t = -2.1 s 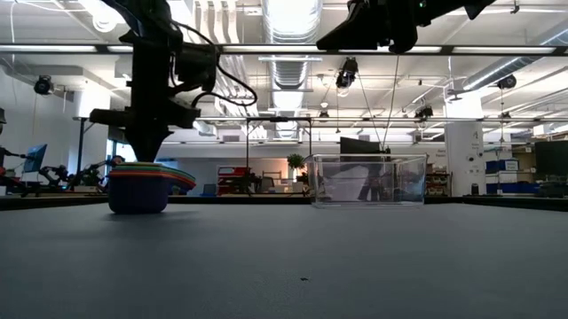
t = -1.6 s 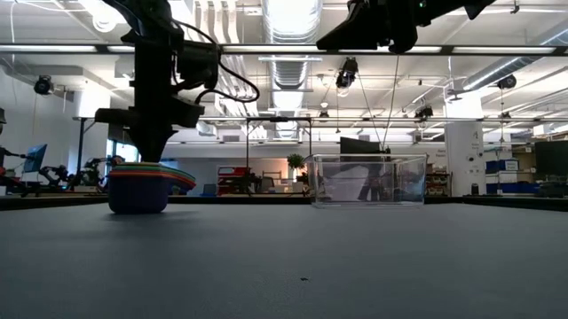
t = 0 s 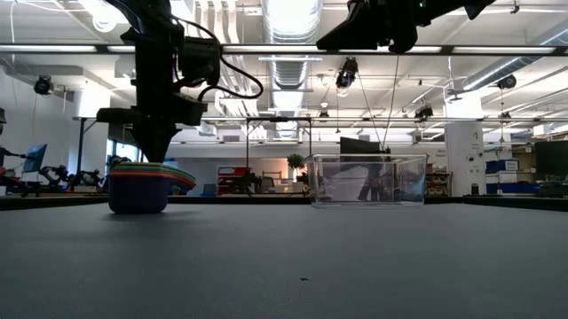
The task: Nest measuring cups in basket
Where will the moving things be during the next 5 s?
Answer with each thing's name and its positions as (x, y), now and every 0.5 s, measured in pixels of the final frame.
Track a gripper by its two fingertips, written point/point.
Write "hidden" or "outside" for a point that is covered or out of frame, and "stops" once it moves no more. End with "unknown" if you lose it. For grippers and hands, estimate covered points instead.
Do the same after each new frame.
robot's left gripper: (157, 168)/(157, 168) (158, 168)/(158, 168) (157, 168)/(157, 168) (172, 153)/(172, 153) (220, 136)/(220, 136) (211, 173)/(211, 173) (198, 175)/(198, 175) (195, 174)/(195, 174) (202, 167)/(202, 167) (234, 91)/(234, 91) (213, 10)/(213, 10)

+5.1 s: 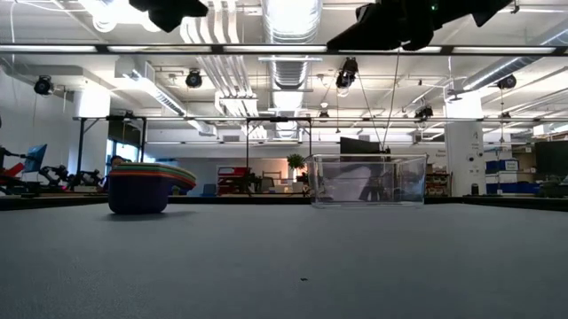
stack of colorful measuring cups: (146, 186) (146, 186) (146, 186) (146, 186) (146, 186) (146, 186) (146, 186) (146, 186) (146, 186) (151, 184) (161, 179)
robot's left gripper: (205, 10)/(205, 10) (172, 12)/(172, 12) (152, 23)/(152, 23) (138, 24)/(138, 24) (145, 64)/(145, 64) (145, 110)/(143, 109) (143, 148)/(134, 145) (145, 167)/(137, 171) (144, 178)/(139, 181) (145, 174)/(141, 176) (162, 149)/(158, 151)
robot's right gripper: (327, 46)/(327, 46) (348, 48)/(348, 48) (379, 57)/(379, 57) (399, 64)/(399, 64) stops

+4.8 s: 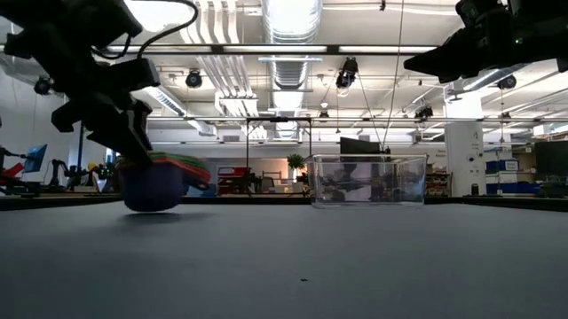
stack of colorful measuring cups: (159, 180) (164, 177) (162, 186) (162, 186) (162, 186) (162, 186) (162, 186) (164, 186) (166, 186) (176, 175) (187, 161)
robot's left gripper: (154, 162)/(151, 164) (156, 158)/(152, 160) (154, 174)/(148, 177) (171, 141)/(162, 144) (155, 139)/(143, 139) (153, 170)/(134, 179) (161, 181)/(149, 192) (157, 185)/(151, 191) (156, 185)/(153, 189) (161, 169)/(158, 171) (164, 165)/(162, 167)
robot's right gripper: (403, 66)/(403, 66) (403, 66)/(403, 66) (403, 66)/(403, 66) (399, 65)/(399, 65) (369, 47)/(369, 47) (364, 50)/(364, 50) stops

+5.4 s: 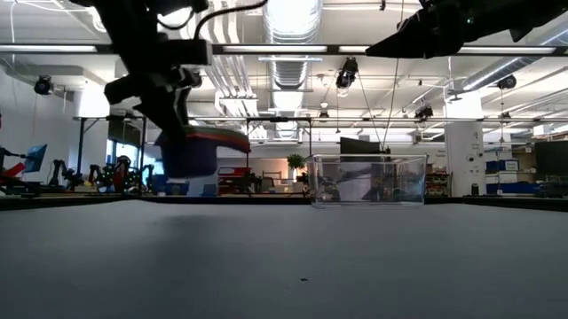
stack of colorful measuring cups: (197, 150) (239, 110) (283, 90) (310, 108) (334, 116) (351, 119) (359, 134) (357, 153) (356, 157) (354, 160) (353, 161)
robot's left gripper: (188, 139)/(185, 142) (227, 102)/(224, 104) (271, 82)/(269, 85) (300, 103)/(299, 106) (324, 108)/(323, 111) (342, 113)/(342, 115) (351, 129)/(352, 133) (349, 146)/(349, 149) (348, 152)/(348, 156) stops
robot's right gripper: (365, 54)/(365, 54) (378, 45)/(378, 45) (389, 38)/(389, 38) (399, 31)/(399, 31) (402, 36)/(402, 36) (402, 36)/(402, 36) (402, 37)/(402, 37) (402, 38)/(402, 38) (403, 43)/(403, 43) stops

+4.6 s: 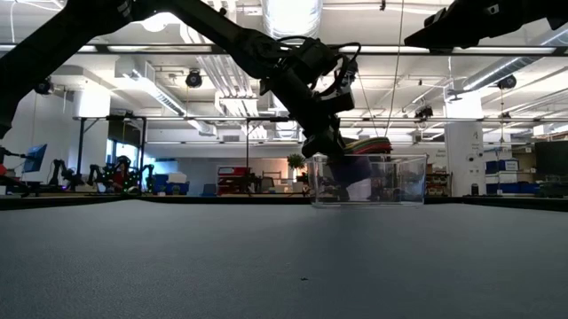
stack of colorful measuring cups: (354, 160) (353, 161) (351, 161) (354, 147) (361, 130) (365, 121) (363, 128) (361, 156) (354, 175) (353, 178) (351, 182)
robot's left gripper: (348, 153)/(347, 156) (347, 153)/(347, 157) (346, 155)/(346, 158) (343, 139)/(343, 142) (352, 124)/(351, 127) (356, 118)/(356, 120) (355, 120)/(355, 122) (353, 147)/(353, 149) (347, 164)/(346, 167) (344, 171)/(343, 173) (345, 170)/(344, 173)

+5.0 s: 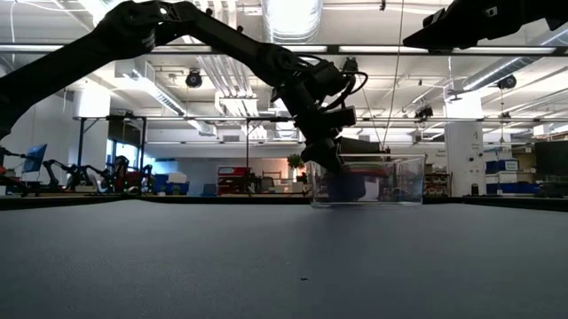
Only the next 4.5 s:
robot's left gripper: (345, 170)/(344, 173) (347, 168)/(345, 172) (349, 145)/(347, 149) (337, 74)/(337, 74) (262, 22)/(262, 22) (174, 6)/(174, 6) (134, 14)/(134, 14) (127, 25)/(127, 25) (139, 69)/(139, 69) (143, 82)/(143, 82)
robot's right gripper: (402, 44)/(402, 44) (402, 44)/(402, 44) (403, 45)/(403, 45) (407, 51)/(407, 51) (411, 56)/(411, 56) (416, 54)/(416, 54) (430, 46)/(430, 46) (451, 30)/(451, 30) (443, 71)/(443, 71) (438, 84)/(438, 84)

